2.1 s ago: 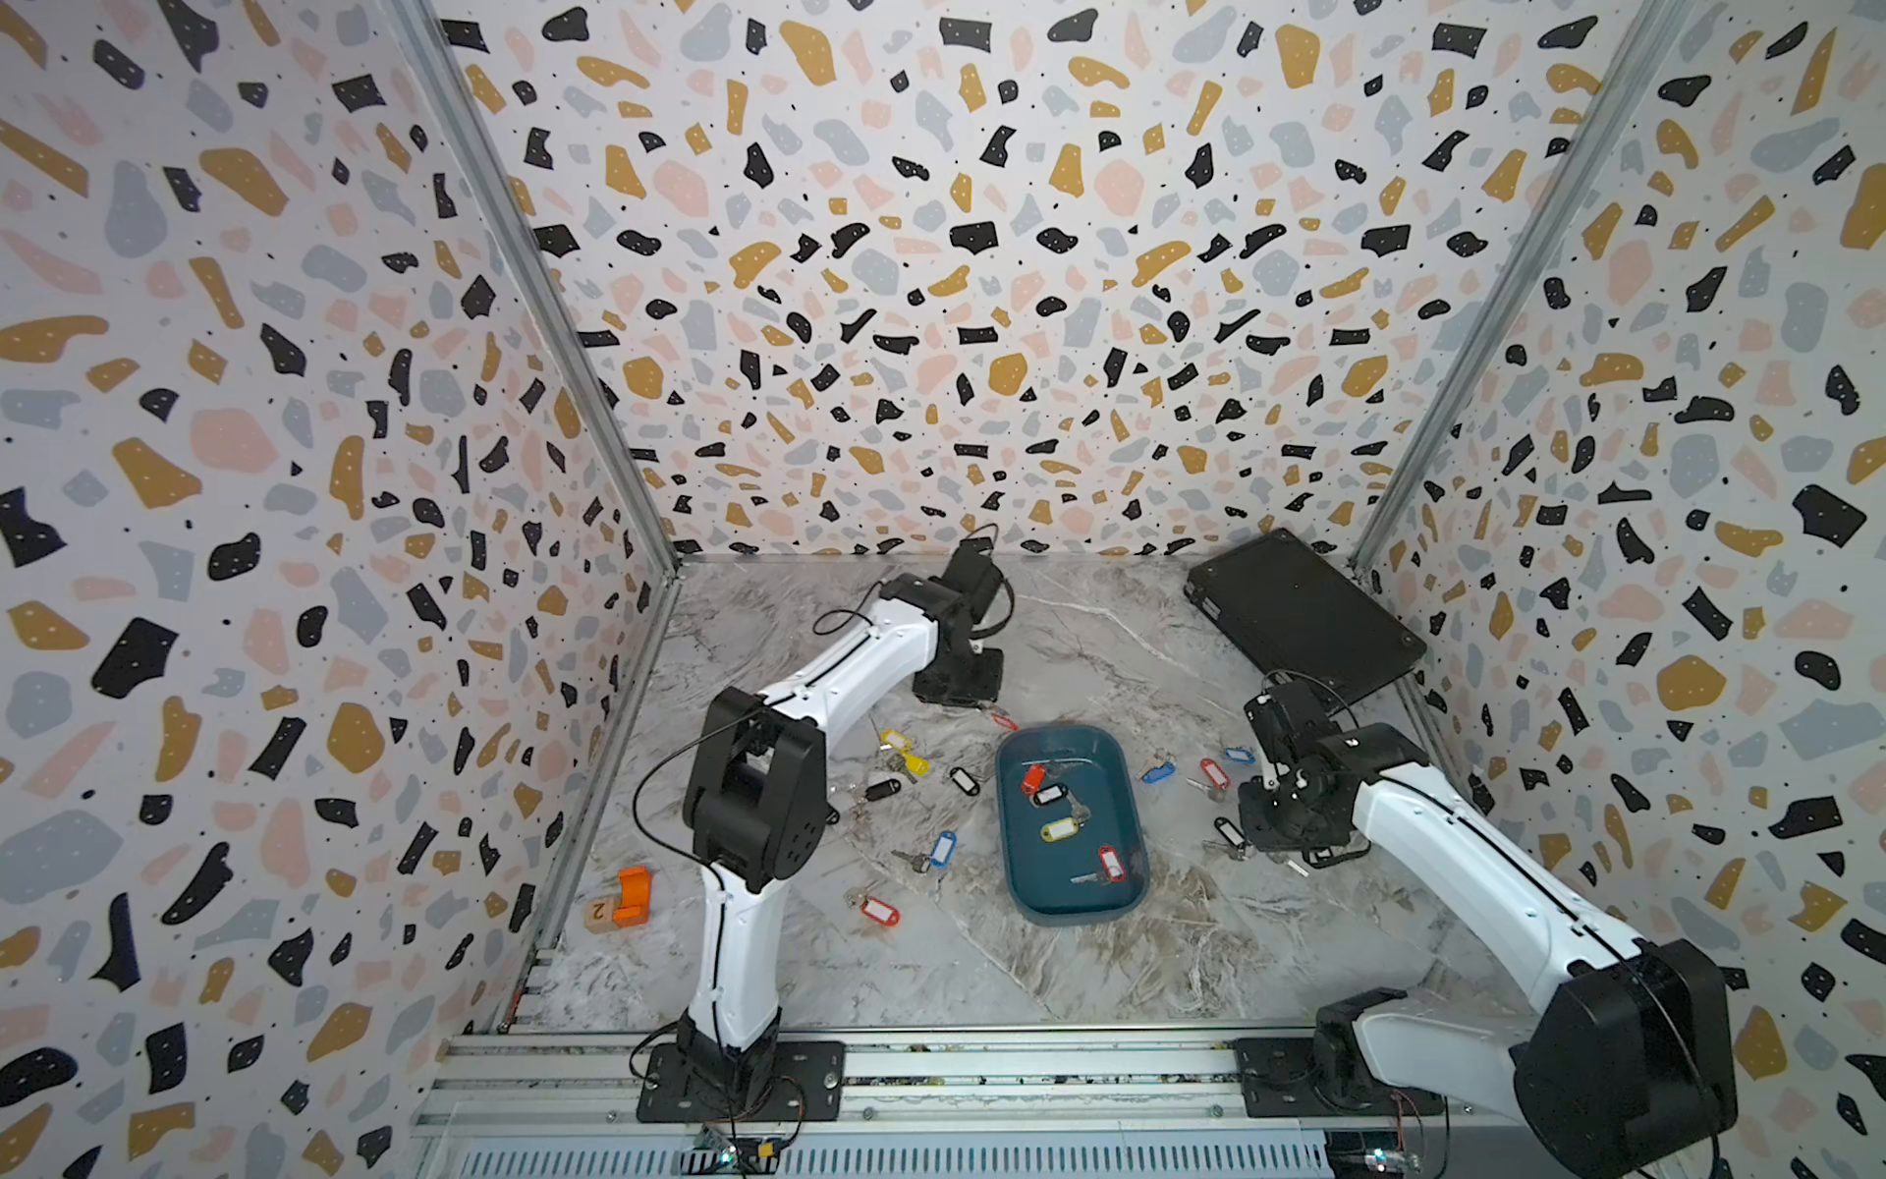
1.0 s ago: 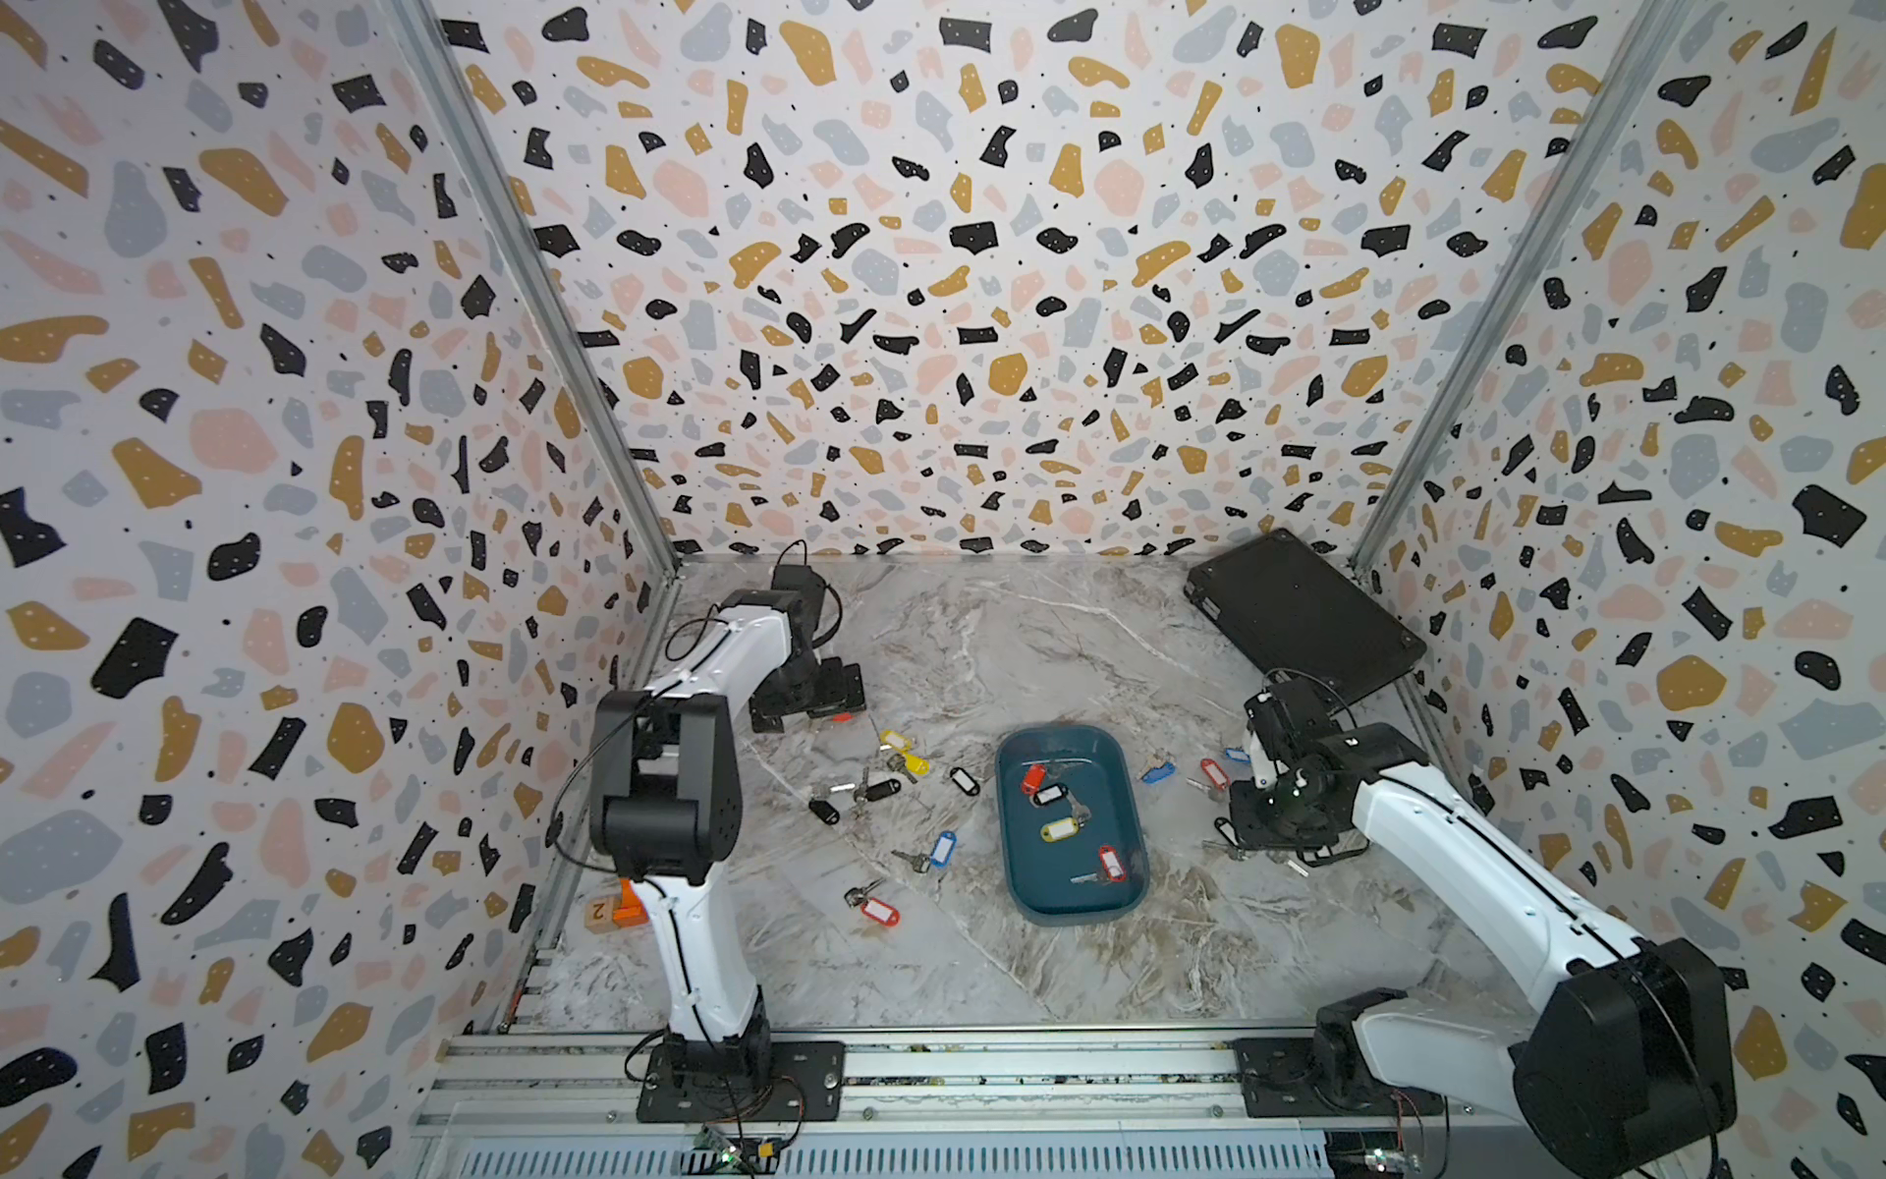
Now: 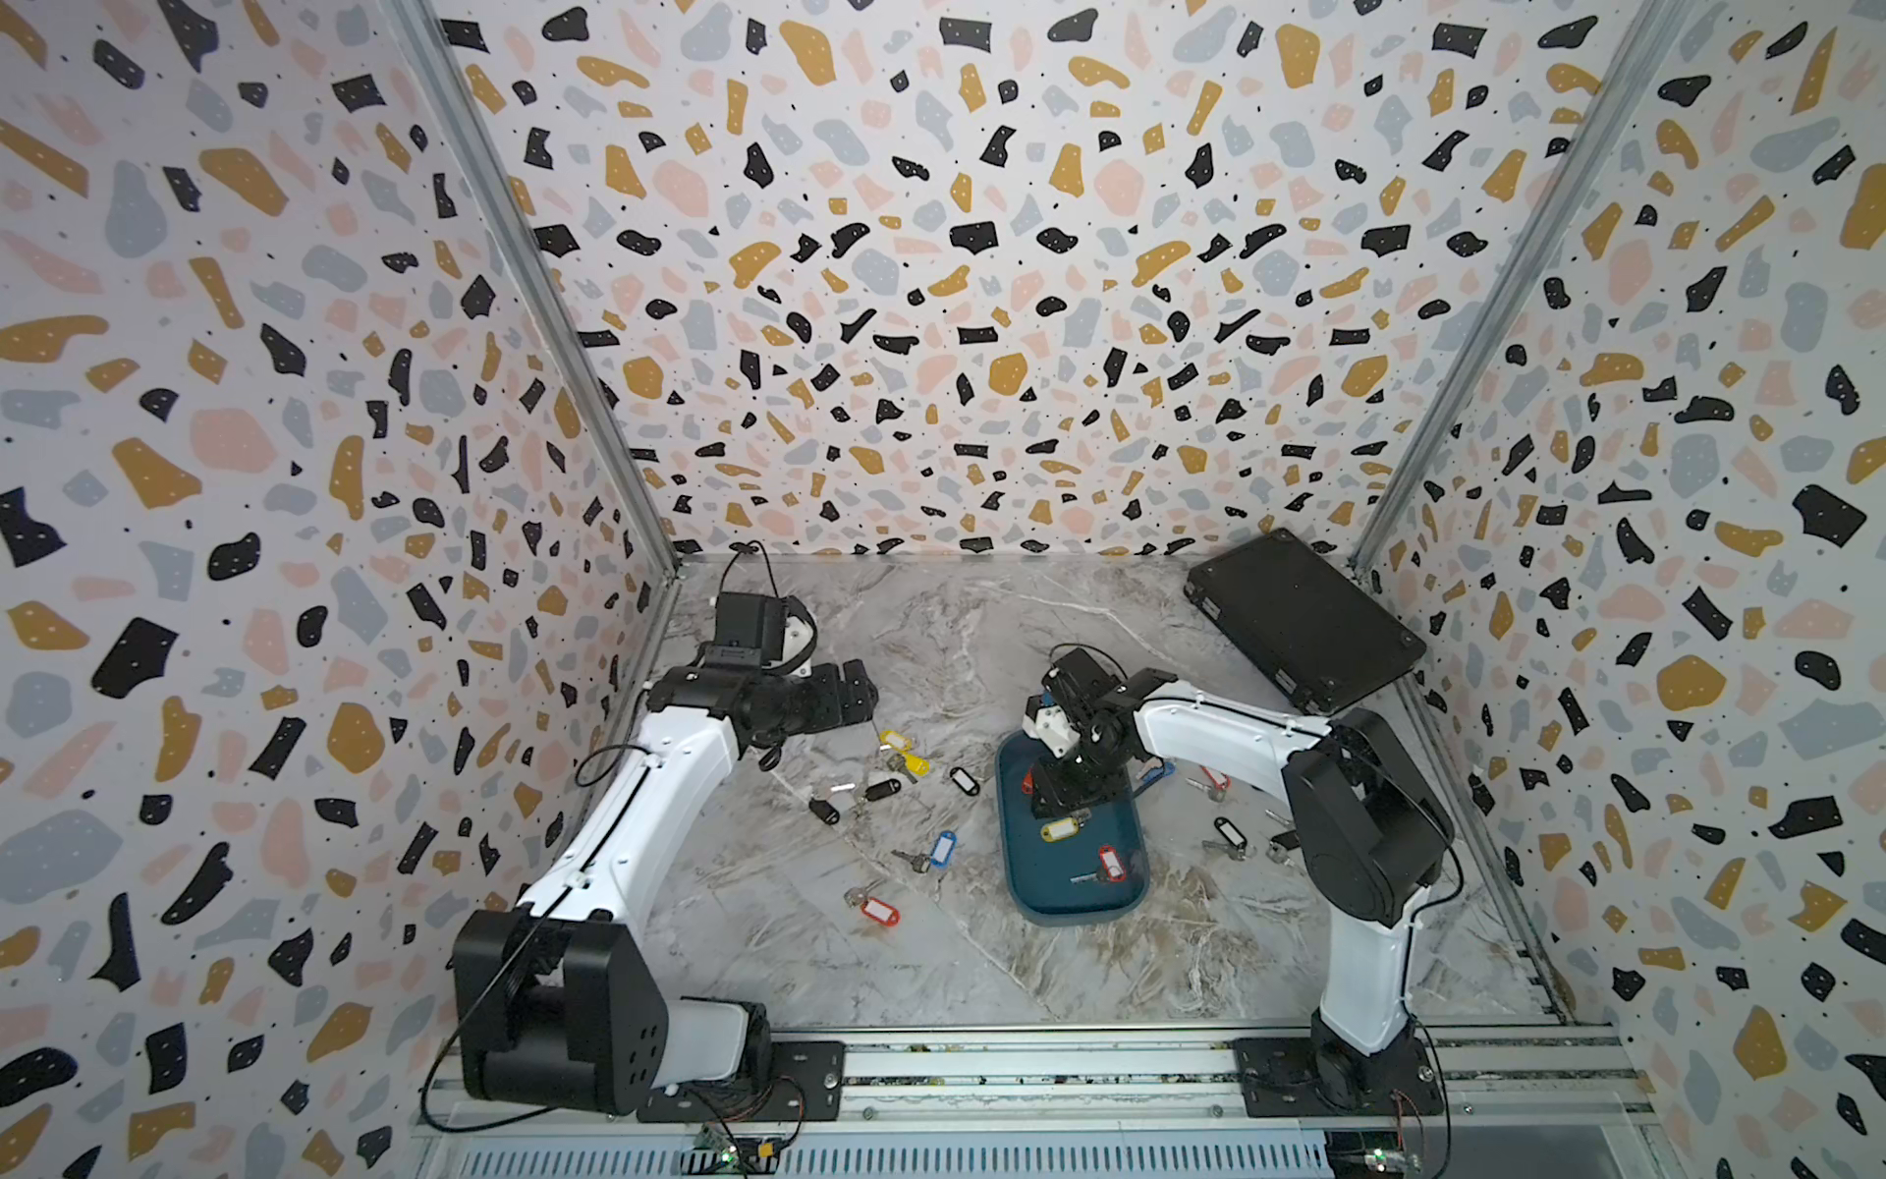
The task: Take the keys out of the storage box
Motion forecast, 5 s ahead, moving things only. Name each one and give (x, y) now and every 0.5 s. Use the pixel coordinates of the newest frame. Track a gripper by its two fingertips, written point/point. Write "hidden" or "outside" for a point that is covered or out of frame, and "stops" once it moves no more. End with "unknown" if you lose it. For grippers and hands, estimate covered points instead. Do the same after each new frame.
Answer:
right gripper: (1043, 816)/(1031, 787) (1045, 804)/(1033, 778) (1046, 796)/(1034, 775) (1046, 799)/(1037, 778) (1049, 802)/(1037, 784) (1073, 787)/(1064, 775) (1077, 786)/(1063, 773) (1068, 792)/(1051, 777) (1055, 799)/(1040, 784) (1051, 795)/(1042, 786) (1058, 777)/(1052, 771)

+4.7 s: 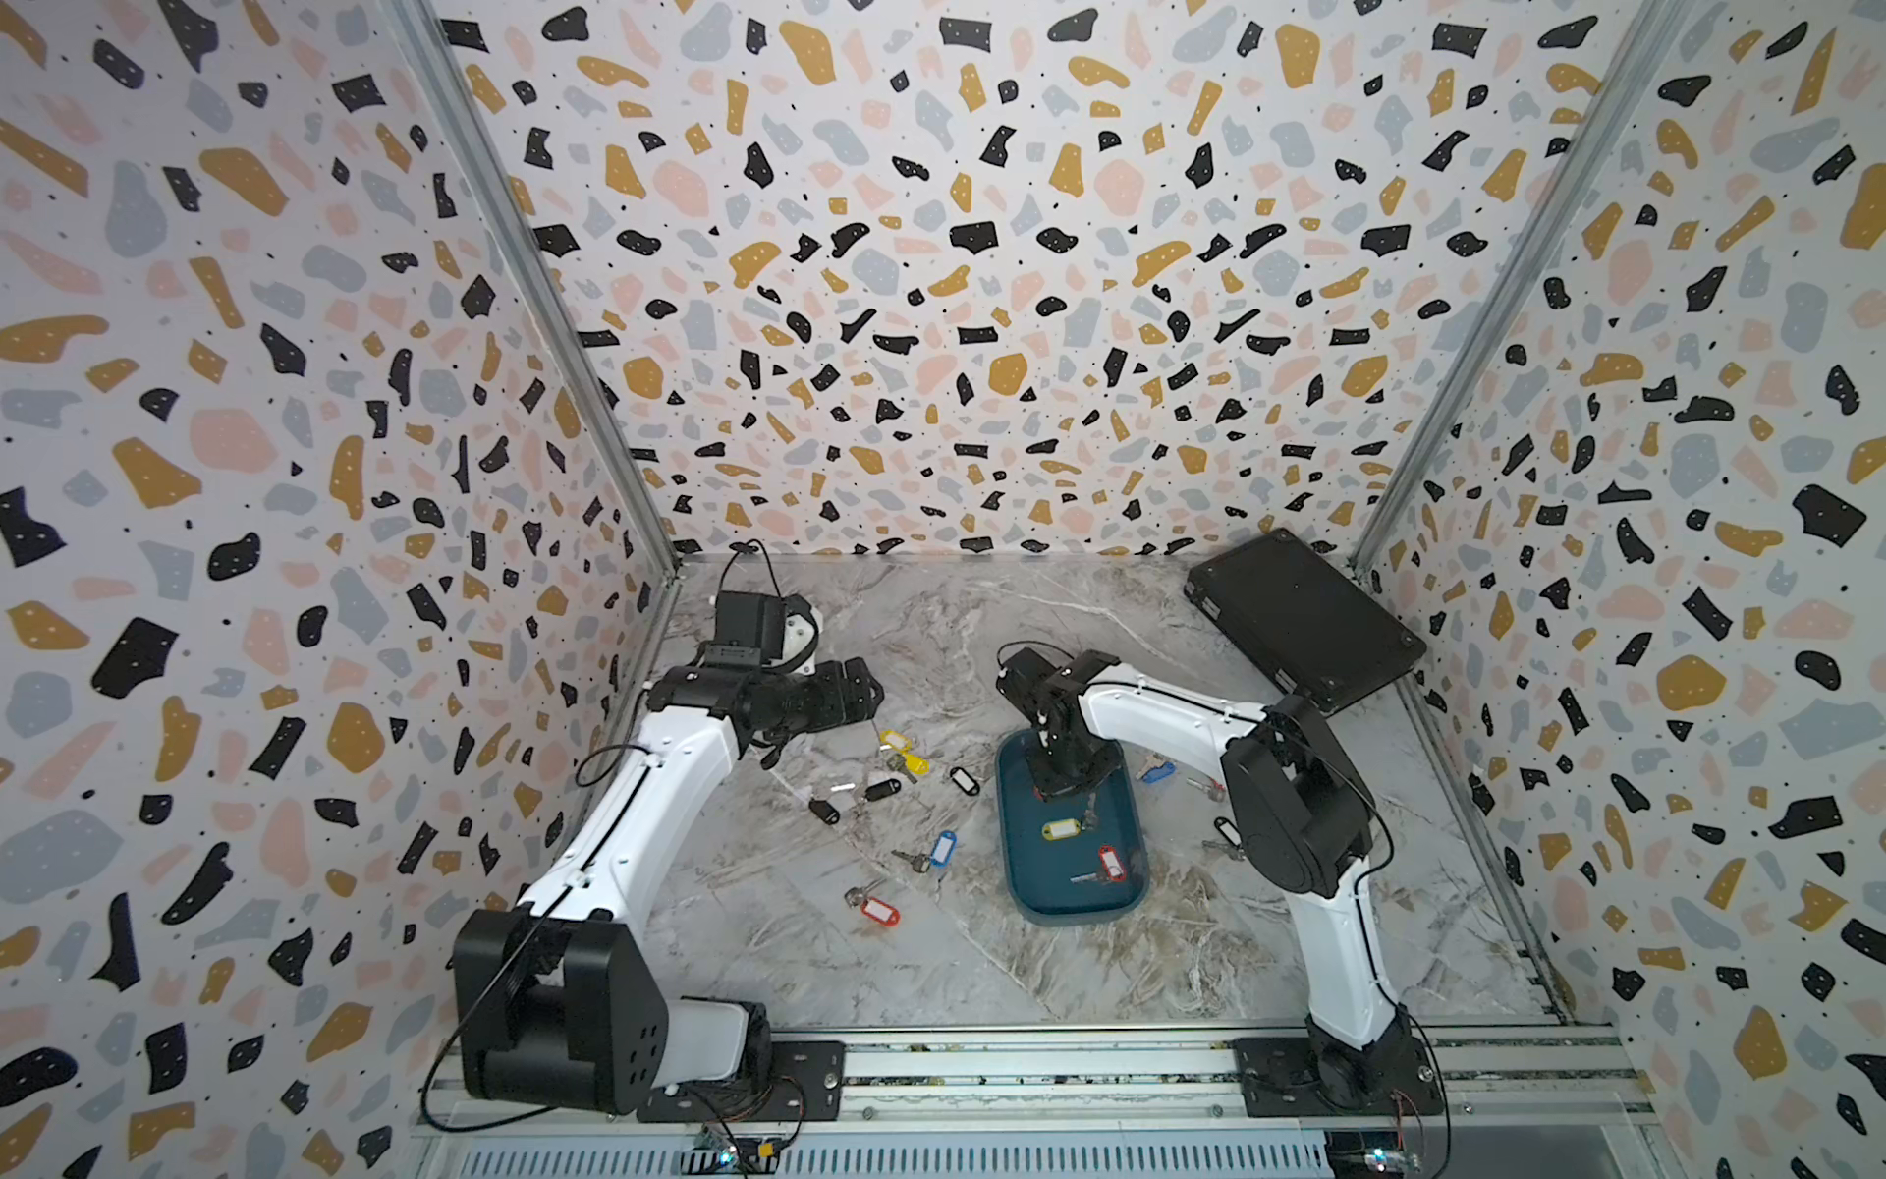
left gripper: (881, 713)/(869, 669) (881, 713)/(869, 669) (881, 713)/(869, 669) (884, 713)/(869, 666) (911, 739)/(908, 692) (938, 764)/(947, 717) (1025, 802)/(1048, 764) (1049, 793)/(1076, 775) (1042, 785)/(1068, 775) (1040, 796)/(1068, 789) (1038, 799)/(1065, 792)
right gripper: (1049, 793)/(1043, 787) (1064, 766)/(1058, 760) (1105, 734)/(1099, 728) (1182, 681)/(1173, 675) (1213, 722)/(1205, 699) (1243, 764)/(1237, 723) (1274, 815)/(1268, 768) (1273, 827)/(1265, 780) stops

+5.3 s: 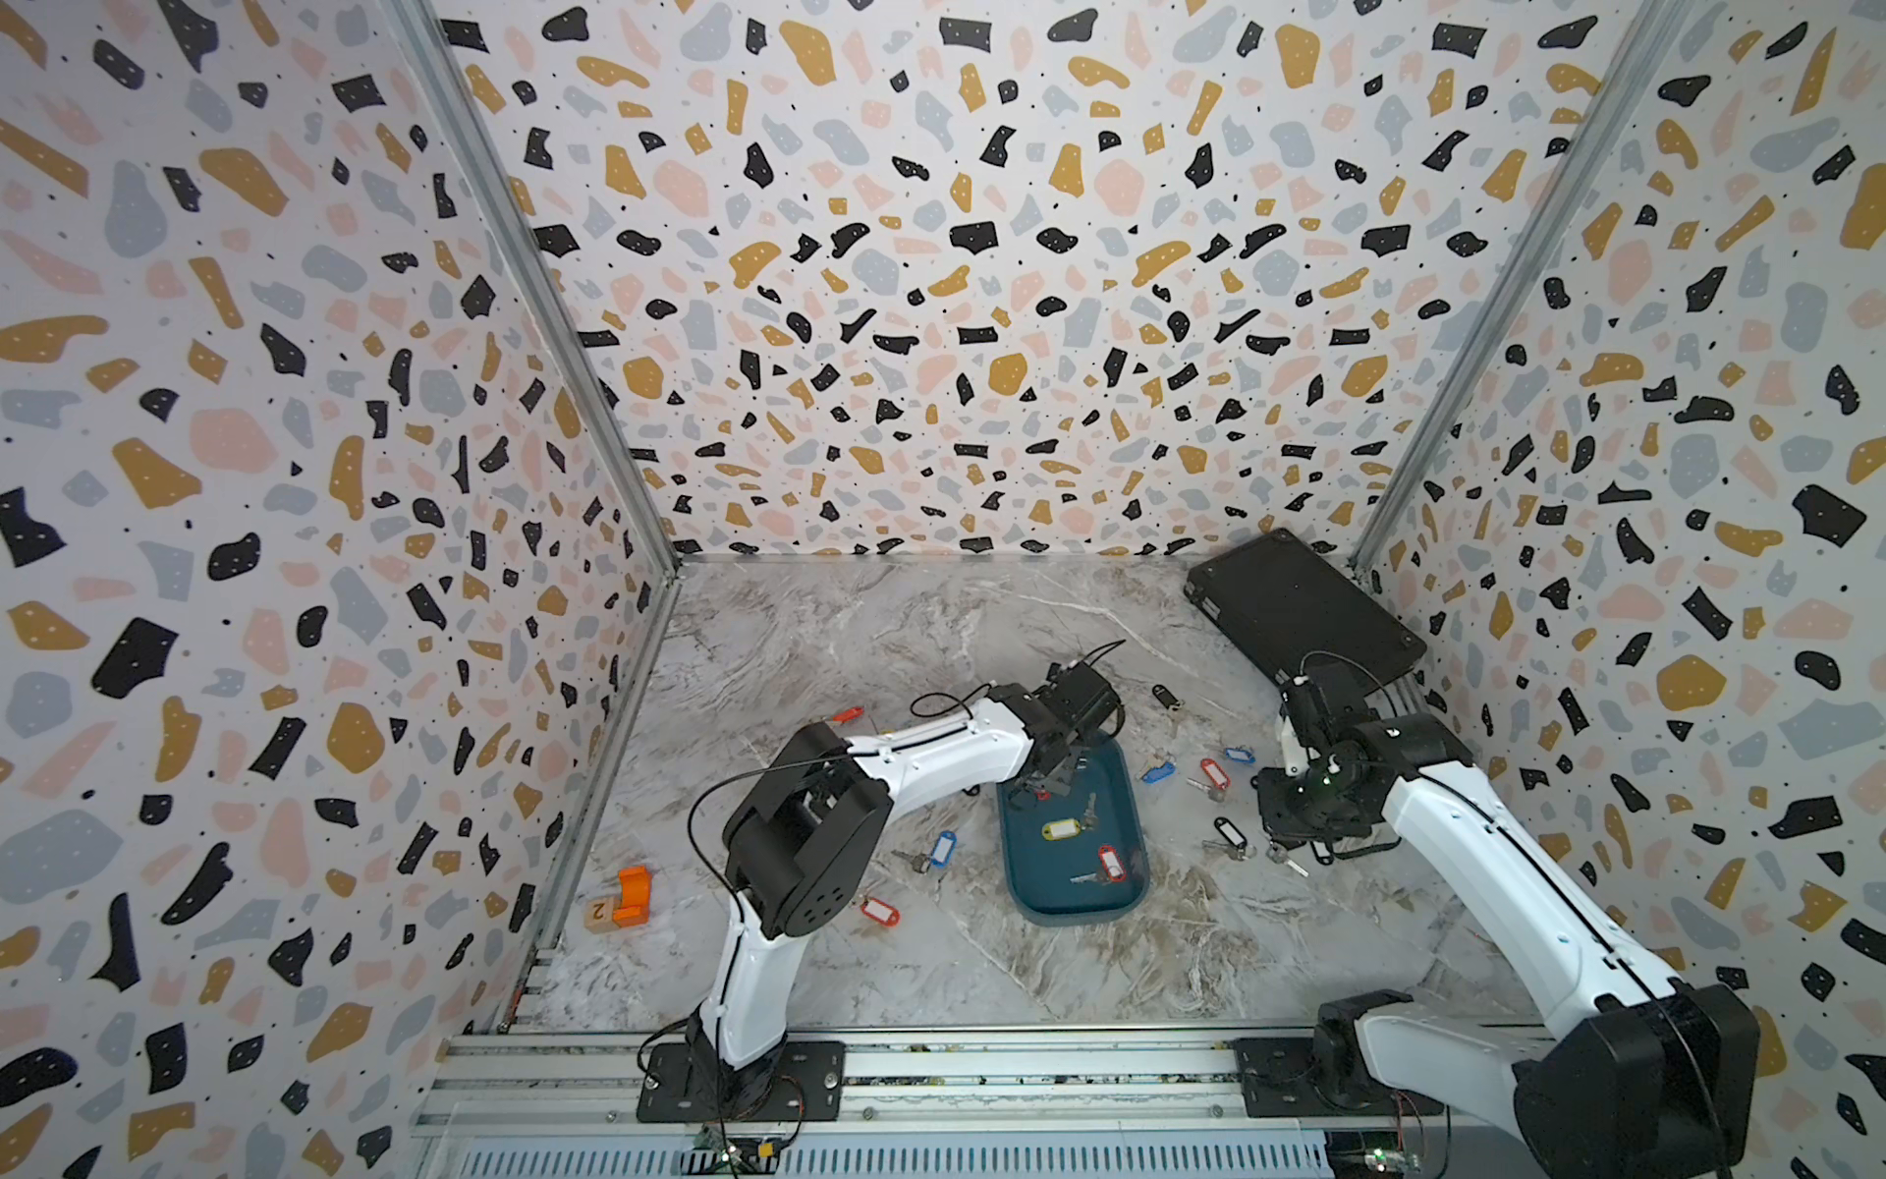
key with plain red tag: (1043, 784) hidden hidden hidden hidden hidden (1058, 802) hidden hidden (816, 893) (816, 893)
left gripper: (1034, 790)/(1058, 781) (1046, 796)/(1070, 790) (1049, 815)/(1072, 807) (1059, 822)/(1080, 811) (1064, 820)/(1083, 811) (1069, 817)/(1084, 811) (1070, 802)/(1079, 799) (1055, 789)/(1064, 786) (906, 794)/(915, 791) (830, 847)/(841, 840) (832, 818)/(824, 784)
right gripper: (1270, 834)/(1261, 784) (1270, 837)/(1258, 787) (1270, 837)/(1258, 787) (1270, 837)/(1258, 787) (1269, 837)/(1258, 787) (1267, 837)/(1258, 787) (1267, 837)/(1258, 787) (1267, 837)/(1258, 787) (1265, 837)/(1256, 787) (1262, 839)/(1255, 789) (1233, 845)/(1229, 795)

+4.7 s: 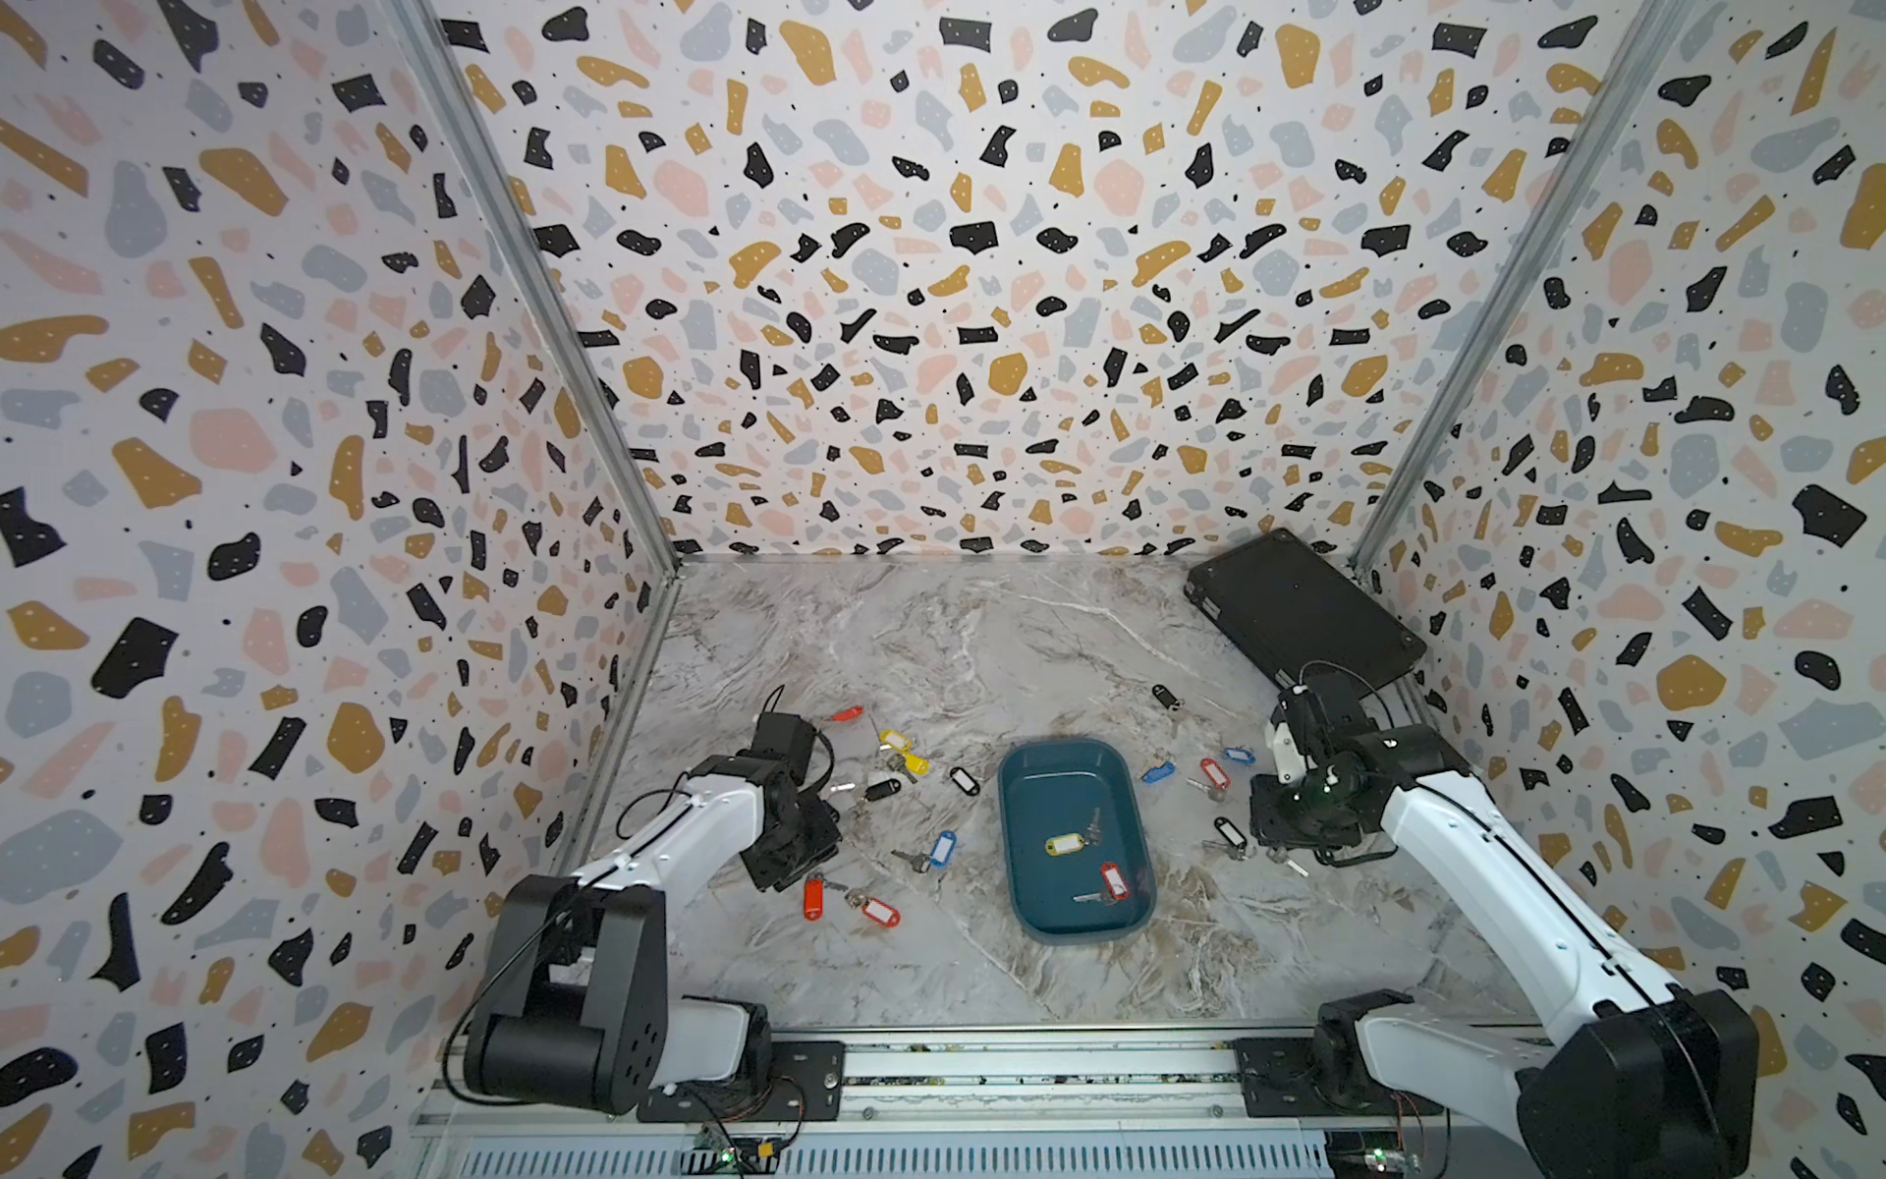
key with yellow tag: (1073, 840) (1073, 840) (1073, 840) (1073, 840) (1073, 840) (1073, 840) (1073, 840) (1069, 833) hidden hidden (1333, 765)
left gripper: (810, 872)/(822, 864) (846, 781)/(825, 731) (851, 786)/(834, 735) (856, 791)/(842, 738) stops
right gripper: (1261, 840)/(1255, 790) (1214, 849)/(1211, 799) (1164, 854)/(1152, 814) (1113, 859)/(1093, 828) (1089, 856)/(1064, 831) (1083, 850)/(1061, 828) (1078, 849)/(1063, 834) (1076, 842)/(1065, 832) (1124, 783)/(1115, 774) (1241, 731)/(1232, 724) (1333, 760)/(1325, 754)

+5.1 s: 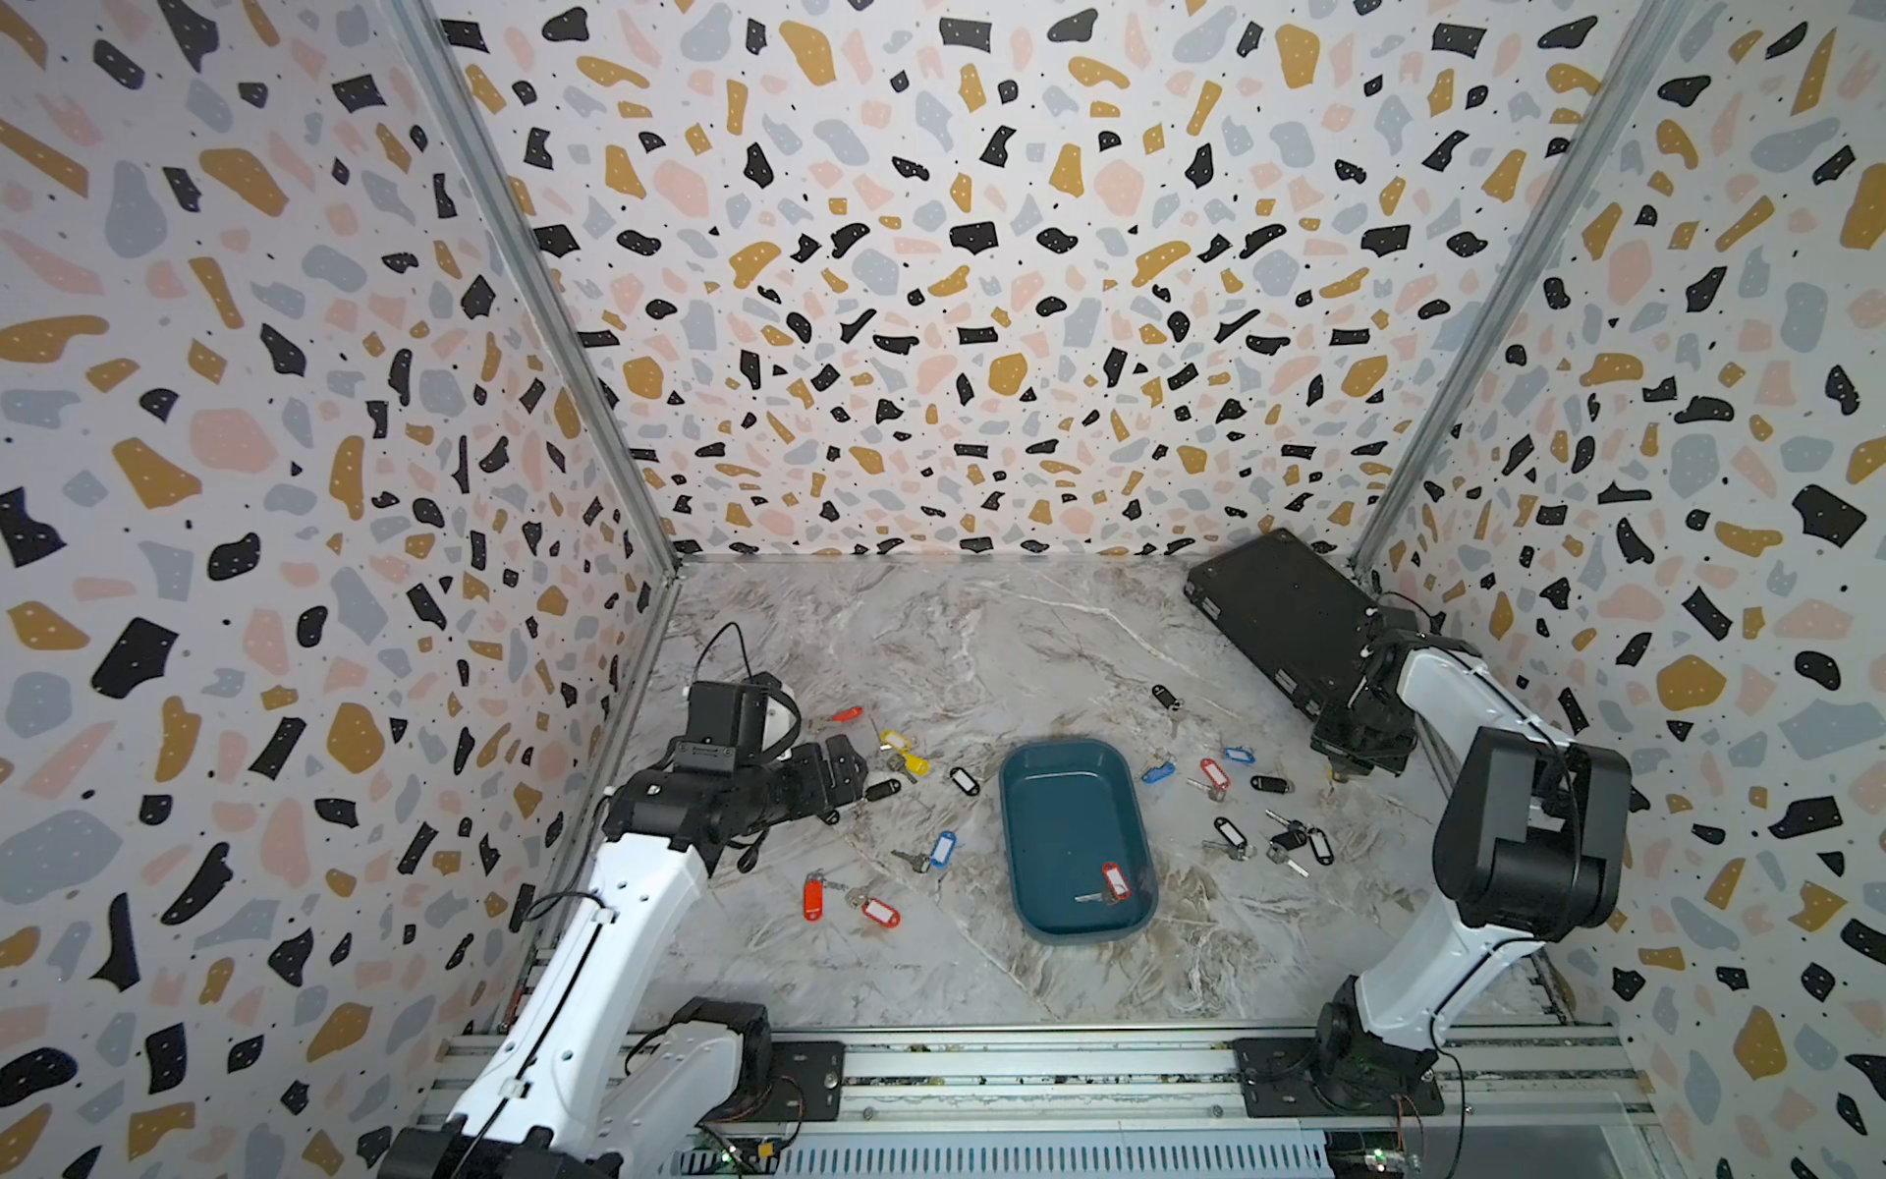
left gripper: (863, 793)/(849, 740) (866, 799)/(855, 746) (958, 875)/(972, 828) (1044, 875)/(1064, 837) (1060, 882)/(1084, 848) (1076, 891)/(1102, 862) (1102, 903)/(1125, 881) (1111, 892)/(1134, 878) (1111, 890)/(1132, 878) (1116, 900)/(1129, 893) (1110, 885)/(1119, 882)
right gripper: (1344, 766)/(1335, 760) (1341, 781)/(1317, 755) (1364, 840)/(1350, 802) (1351, 846)/(1341, 804) (1345, 848)/(1336, 806) stops

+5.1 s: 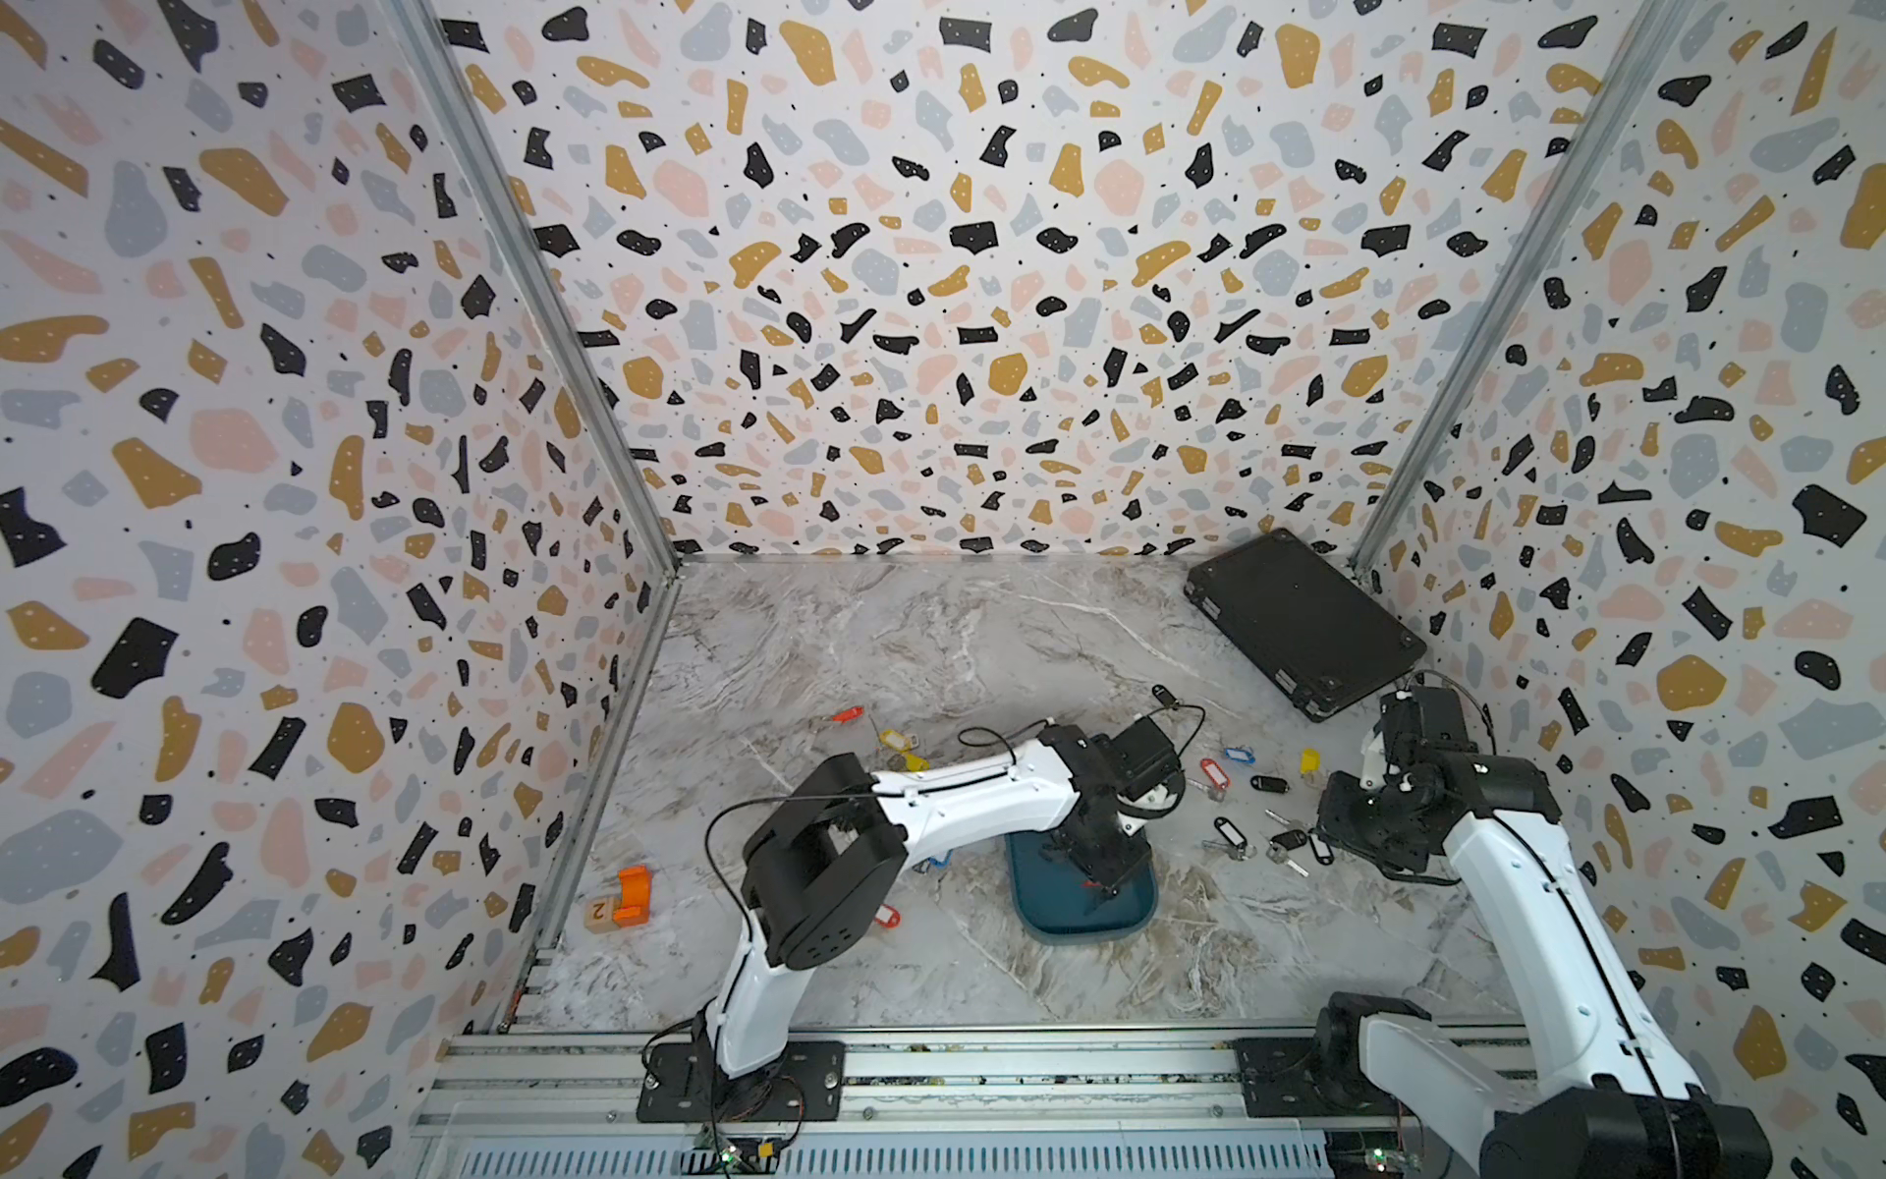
key with red, white-labelled tag: (1105, 887) (1046, 790) (828, 792) (769, 799) hidden hidden hidden hidden hidden hidden hidden
left gripper: (1108, 881)/(1117, 878) (1037, 784)/(1046, 781) (820, 777)/(830, 773) (774, 792)/(794, 783) (826, 835)/(876, 821) (943, 867)/(999, 849) (991, 863)/(1042, 850) (1024, 844)/(1046, 839) (1031, 845)/(1043, 843) (1031, 825)/(1040, 831) (1049, 822)/(1055, 828)
right gripper: (1332, 846)/(1323, 802) (1332, 846)/(1323, 802) (1316, 846)/(1307, 802) (1311, 846)/(1302, 802) (1311, 846)/(1302, 802) (1302, 846)/(1293, 802) stops

